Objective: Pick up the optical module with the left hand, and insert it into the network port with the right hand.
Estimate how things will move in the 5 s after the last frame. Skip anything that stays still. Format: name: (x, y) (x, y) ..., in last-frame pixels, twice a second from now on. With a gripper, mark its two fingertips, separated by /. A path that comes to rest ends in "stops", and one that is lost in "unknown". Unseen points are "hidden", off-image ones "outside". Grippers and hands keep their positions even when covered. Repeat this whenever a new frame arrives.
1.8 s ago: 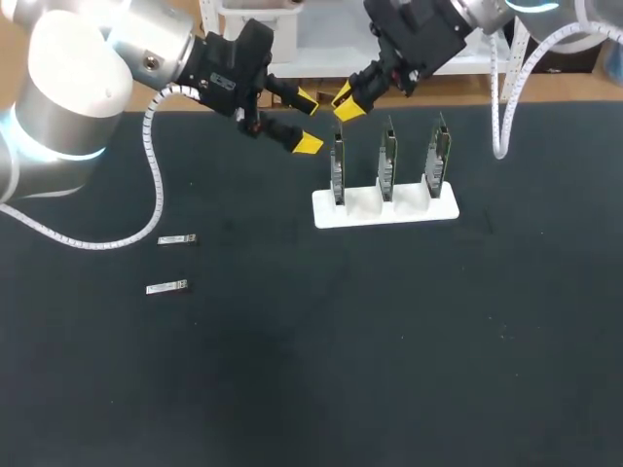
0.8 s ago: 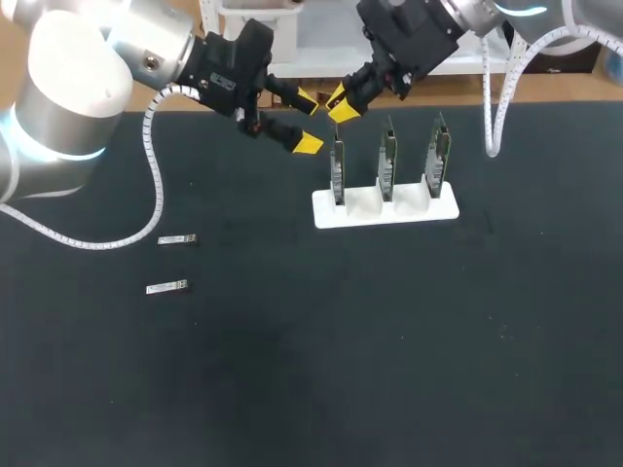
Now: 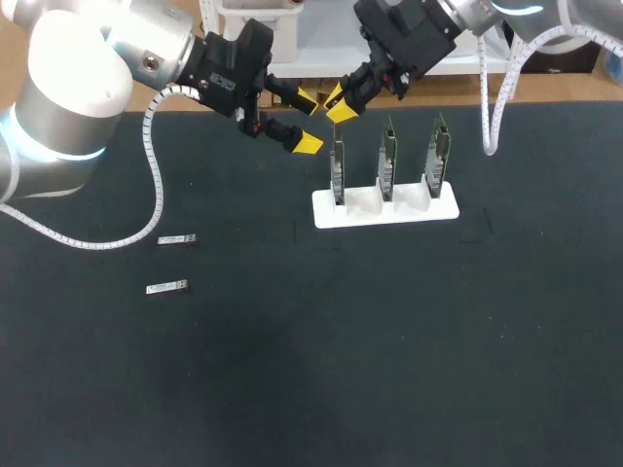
silver optical module: (335, 121) (336, 121) (337, 121) (335, 121) (336, 122) (336, 126) (337, 130) (337, 136) stops
robot's right gripper: (331, 115)/(330, 110) (332, 112)/(330, 107) (333, 115)/(332, 109) (333, 114)/(331, 108) (332, 114)/(330, 108) (332, 119)/(331, 113) (333, 123)/(332, 118) (336, 128)/(331, 101) (360, 126)/(357, 99) (361, 115)/(360, 112) (350, 116)/(349, 116)

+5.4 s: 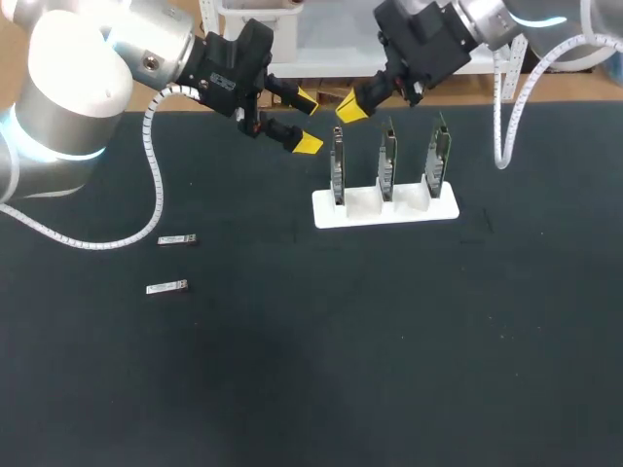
robot's right gripper: (341, 115)/(341, 115) (336, 120)/(336, 119) (335, 126)/(335, 126) (332, 121)/(332, 121) (331, 123)/(331, 123) (330, 118)/(330, 118) (331, 121)/(331, 120) (335, 124)/(335, 124) stops

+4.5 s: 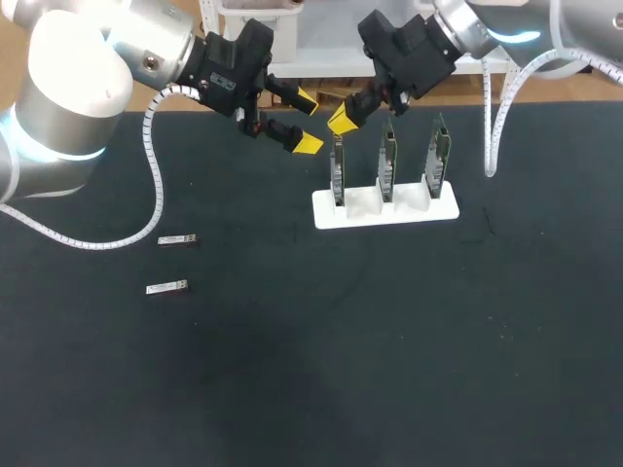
robot's left gripper: (314, 110)/(317, 145) (314, 110)/(317, 145) (314, 110)/(317, 145) (314, 110)/(317, 145) (314, 110)/(317, 145) (314, 110)/(317, 145) (314, 110)/(317, 145) (314, 110)/(317, 145) (314, 110)/(317, 145) (308, 116)/(312, 153) (271, 144)/(272, 180)
robot's right gripper: (333, 128)/(333, 128) (333, 129)/(333, 128) (333, 112)/(333, 112) (385, 104)/(385, 104) (409, 111)/(409, 110) (410, 113)/(410, 113) (410, 118)/(410, 118) (411, 122)/(408, 114) (415, 134)/(404, 103) stops

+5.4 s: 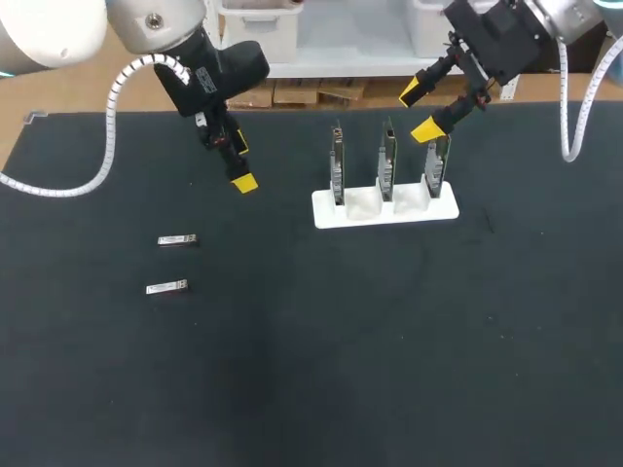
robot's left gripper: (241, 152)/(249, 186) (240, 153)/(245, 189) (211, 188)/(214, 230) (168, 215)/(171, 258) (159, 207)/(160, 249) (158, 205)/(159, 247) (167, 207)/(164, 254) (157, 217)/(155, 261) (160, 219)/(159, 261) stops

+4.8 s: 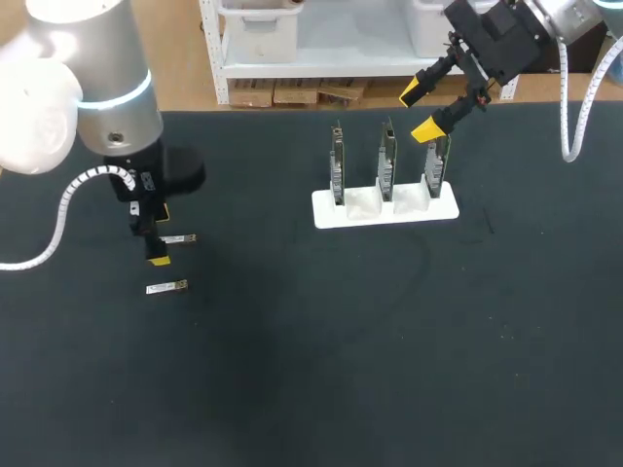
silver optical module: (177, 239) (177, 239) (177, 239) (177, 239) (177, 239) (177, 239) (178, 241) (178, 243) (177, 226) (164, 214) (189, 171)
robot's left gripper: (163, 220)/(163, 260) (164, 221)/(164, 260) (165, 220)/(166, 260) (164, 225)/(166, 266) (161, 226)/(163, 267) (163, 224)/(165, 265) (164, 225)/(166, 266) (163, 244)/(164, 255) (166, 237)/(166, 243) (145, 219)/(145, 224) (167, 191)/(167, 197)

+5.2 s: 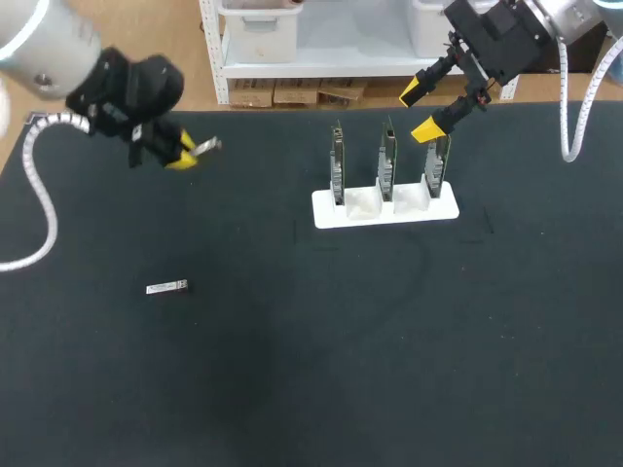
silver optical module: (203, 149) (225, 120) (237, 108) (262, 103) (273, 91) (282, 92) (298, 90) (312, 84) (333, 80) (349, 83) (362, 85)
robot's left gripper: (189, 156)/(189, 163) (212, 125)/(211, 132) (226, 114)/(226, 121) (254, 110)/(253, 117) (266, 99)/(265, 107) (274, 98)/(274, 105) (297, 97)/(296, 105) (300, 93)/(299, 100) (337, 88)/(337, 96) (359, 96)/(359, 104) (361, 92)/(360, 100)

